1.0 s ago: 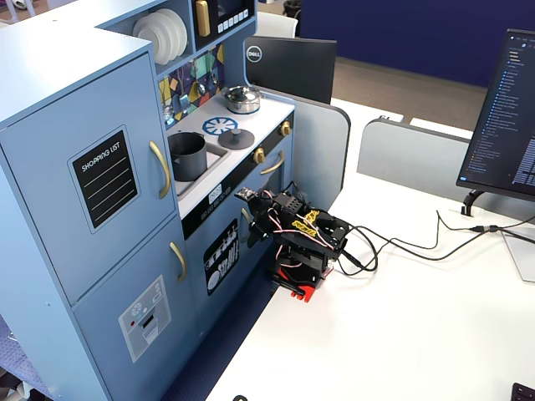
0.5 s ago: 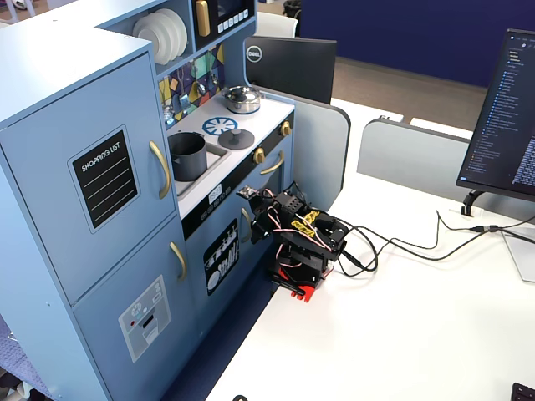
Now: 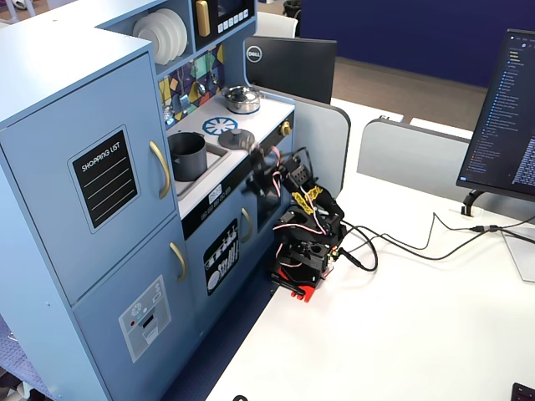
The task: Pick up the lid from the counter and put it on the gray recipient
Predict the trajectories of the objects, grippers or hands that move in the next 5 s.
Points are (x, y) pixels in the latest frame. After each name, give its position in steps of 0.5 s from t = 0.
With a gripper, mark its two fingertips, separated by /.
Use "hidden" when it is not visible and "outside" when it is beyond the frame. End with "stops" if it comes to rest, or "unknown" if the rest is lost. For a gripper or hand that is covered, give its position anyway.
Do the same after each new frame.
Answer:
gray pot lid: (236, 139) (236, 139) (236, 139) (236, 139) (236, 139) (233, 136) (225, 126) (207, 124) (194, 132) (186, 142) (186, 143)
black robot gripper: (242, 193)/(244, 191) (233, 144)/(236, 142) (230, 138)/(233, 134) (226, 139)/(232, 135) (224, 137)/(234, 132) (222, 132)/(232, 128) (218, 123)/(225, 119) (202, 121)/(207, 118) (188, 129)/(193, 125) (180, 140)/(185, 135) (177, 142)/(183, 135)

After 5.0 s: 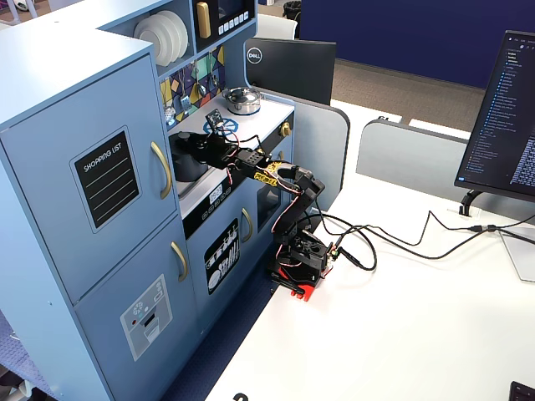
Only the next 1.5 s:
black robot gripper: (177, 142)/(183, 135) (173, 148)/(181, 134) (223, 174)/(227, 167) (245, 232)/(247, 230)

